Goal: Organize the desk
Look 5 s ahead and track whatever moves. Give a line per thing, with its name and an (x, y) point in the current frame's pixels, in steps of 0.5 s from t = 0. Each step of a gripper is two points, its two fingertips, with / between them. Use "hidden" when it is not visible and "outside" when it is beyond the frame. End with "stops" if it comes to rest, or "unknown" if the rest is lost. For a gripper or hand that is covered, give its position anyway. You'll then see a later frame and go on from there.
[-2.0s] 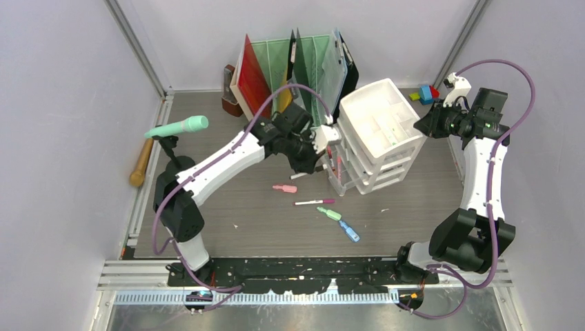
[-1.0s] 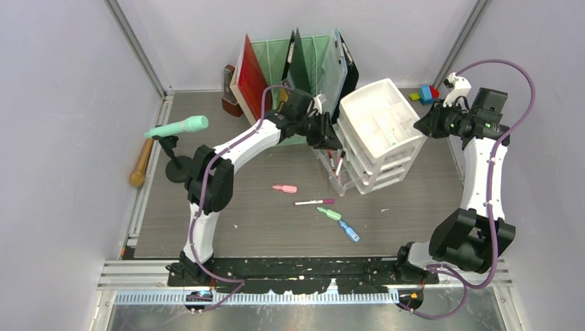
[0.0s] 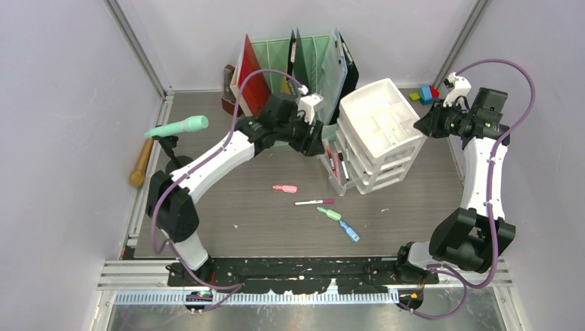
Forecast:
white marker with magenta cap: (314, 202) (314, 202) (314, 202) (314, 202) (314, 202) hidden hidden hidden (310, 179) (331, 153) (330, 147)
robot's left gripper: (315, 144)/(325, 152) (311, 177)/(318, 193) (306, 193)/(310, 208) (309, 197)/(311, 205) (310, 197)/(311, 204) (305, 196)/(306, 204) (305, 201)/(305, 202) (298, 202)/(298, 204) (292, 180)/(293, 182) (322, 160)/(324, 162) (326, 153)/(328, 153)

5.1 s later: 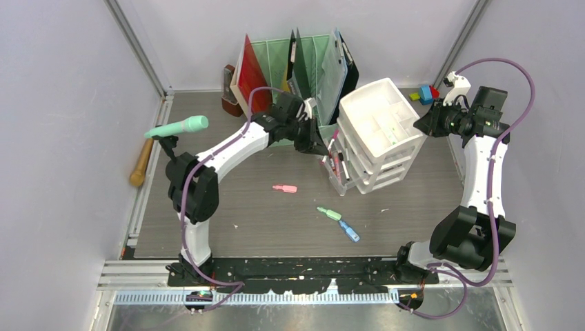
white marker with magenta cap: (330, 146) (338, 152) (344, 156) (344, 156) (345, 156) (347, 155) (348, 154) (349, 154) (349, 154) hidden hidden
clear drawer with red pens: (349, 160) (349, 160) (349, 160) (349, 160) (351, 159) (353, 158) (355, 156) (356, 156) (357, 155) (362, 153) (363, 153)
robot's left gripper: (327, 154)/(328, 153) (330, 149)/(341, 144) (318, 152)/(331, 152) (317, 164)/(330, 162) (328, 163)/(338, 158) (331, 163)/(342, 158) (321, 161)/(335, 161) (311, 164)/(322, 172) (331, 154)/(341, 167) stops

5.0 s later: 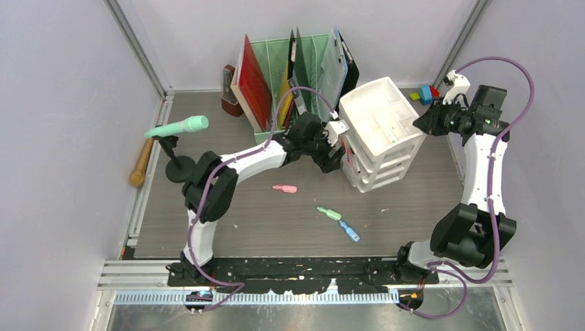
robot's left gripper: (330, 150)/(340, 167) (337, 150)/(348, 166) (334, 149)/(344, 165) (339, 144)/(349, 159) (342, 145)/(352, 160) (346, 146)/(357, 158) (336, 157)/(348, 167) (340, 157)/(351, 155) (342, 160)/(351, 155) (347, 158)/(354, 153) (349, 157)/(355, 153)

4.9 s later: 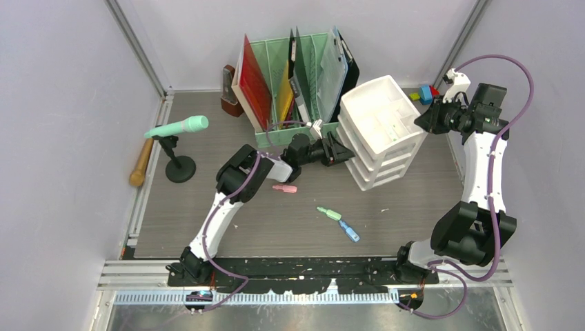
robot's left gripper: (349, 157)/(355, 153) (349, 157)/(354, 153) (347, 158)/(350, 155) (346, 161)/(348, 158) (346, 161)/(348, 157) (346, 163)/(347, 160) (344, 169)/(345, 166) (337, 173)/(340, 170) (331, 183)/(334, 180) (332, 166)/(339, 171) (341, 157)/(339, 178)

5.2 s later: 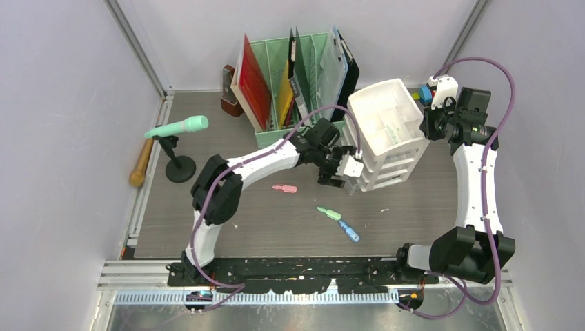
pink highlighter: (285, 188) (285, 188) (285, 188) (285, 188) (285, 188) (285, 188) (285, 188) (285, 191) (306, 175) (332, 157) (340, 159)
robot's left gripper: (348, 165)/(340, 186) (347, 173)/(335, 190) (340, 177)/(327, 193) (336, 173)/(326, 193) (316, 172)/(312, 196) (291, 173)/(291, 193) (288, 183)/(288, 199) (288, 189)/(289, 194) (301, 175)/(302, 181) (335, 154)/(338, 159) (339, 154)/(346, 159)

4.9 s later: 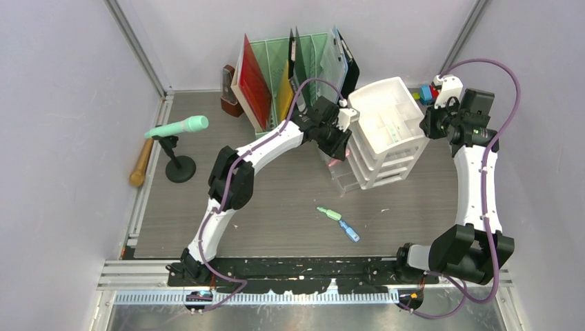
green highlighter: (330, 213) (330, 213) (330, 213) (330, 213) hidden (317, 203) (303, 187) (304, 169) (321, 152) (333, 147) (345, 165)
robot's left gripper: (340, 155)/(344, 159) (334, 153)/(344, 160) (324, 178)/(328, 191) (329, 200)/(327, 216) (329, 207)/(327, 220) (321, 203)/(320, 209) (294, 185)/(295, 190) (300, 169)/(302, 174) (315, 153)/(318, 156) (330, 150)/(334, 149) (333, 153)/(350, 150)

